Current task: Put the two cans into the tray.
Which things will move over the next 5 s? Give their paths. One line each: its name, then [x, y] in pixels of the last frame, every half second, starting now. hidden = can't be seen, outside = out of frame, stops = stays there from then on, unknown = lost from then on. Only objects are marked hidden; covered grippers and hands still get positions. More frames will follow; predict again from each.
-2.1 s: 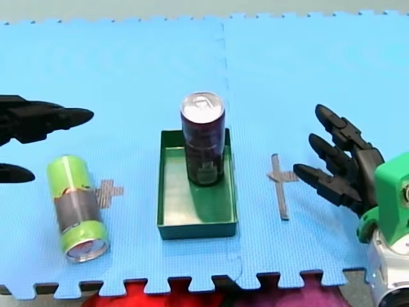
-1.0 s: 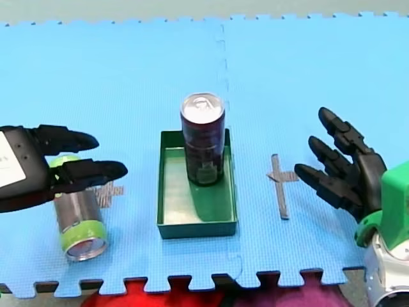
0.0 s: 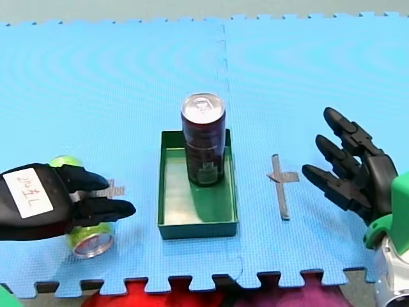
green drink can: [81, 207] [82, 204] [82, 202] [76, 208] [73, 213] [84, 213] [92, 212] [91, 213] [90, 213] [88, 206] [89, 197]
robot's left hand: [87, 222] [92, 227] [82, 210] [64, 206] [63, 204] [82, 214] [89, 217] [89, 219] [88, 220] [86, 208] [87, 204]
robot's right hand: [312, 151] [317, 150] [318, 148] [318, 146] [320, 145] [324, 144] [326, 142] [329, 140] stops

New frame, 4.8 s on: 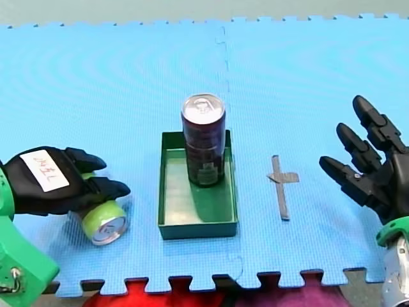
green drink can: [89, 197] [89, 197] [91, 198] [94, 197] [95, 197] [96, 199] [98, 199] [101, 199] [105, 200] [104, 199] [101, 197]
robot's left hand: [87, 205] [89, 204] [93, 209] [97, 211] [98, 214] [101, 216] [103, 216] [108, 213] [117, 210] [118, 211] [115, 190]

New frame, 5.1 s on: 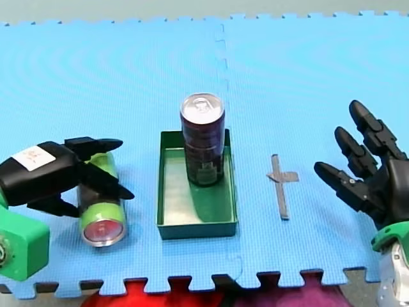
green drink can: [100, 196] [84, 180] [80, 178] [84, 175] [84, 155] [76, 138] [73, 119] [95, 107] [107, 128] stops
robot's left hand: [110, 180] [80, 144] [77, 142] [79, 146] [78, 130] [69, 114] [65, 98] [85, 97] [102, 118] [98, 123] [97, 120]
robot's right hand: [327, 145] [331, 142] [330, 143] [327, 144] [323, 146] [322, 148] [325, 149] [320, 146] [318, 149] [318, 152] [318, 152]

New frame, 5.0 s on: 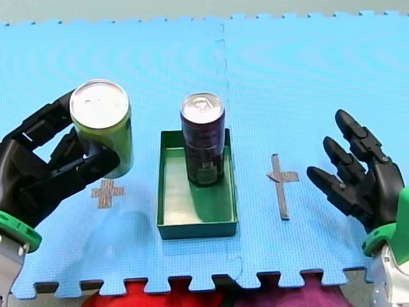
green drink can: [103, 130] [127, 132] [141, 137] [152, 143] [170, 155] [177, 158] [182, 161] [187, 165] [193, 171] [195, 173] [196, 174]
robot's left hand: [97, 120] [121, 122] [133, 127] [147, 132] [164, 144] [169, 147] [175, 149] [179, 152] [186, 160] [188, 162] [189, 163]

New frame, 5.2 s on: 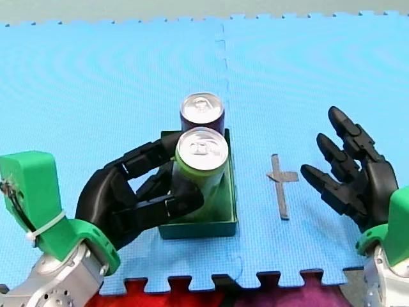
green drink can: [197, 175] [197, 175] [197, 175] [195, 176] [194, 176] [193, 176] [193, 176] [195, 177] [194, 175] [189, 173] [189, 172]
robot's left hand: [189, 163] [188, 163] [188, 161] [186, 163] [183, 163] [181, 163] [182, 162] [183, 162] [182, 161] [175, 159] [176, 158]

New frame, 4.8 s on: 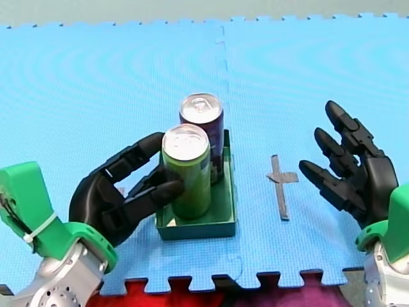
green drink can: [188, 172] [190, 172] [201, 176] [213, 180] [211, 179] stops
robot's left hand: [175, 158] [178, 158] [187, 161] [192, 173] [191, 169] [175, 155] [175, 156] [128, 156] [109, 157] [96, 163] [95, 166]
robot's right hand: [310, 145] [310, 144] [310, 144] [312, 144] [312, 143] [312, 144] [312, 145] [311, 145] [304, 146] [291, 146] [286, 148]

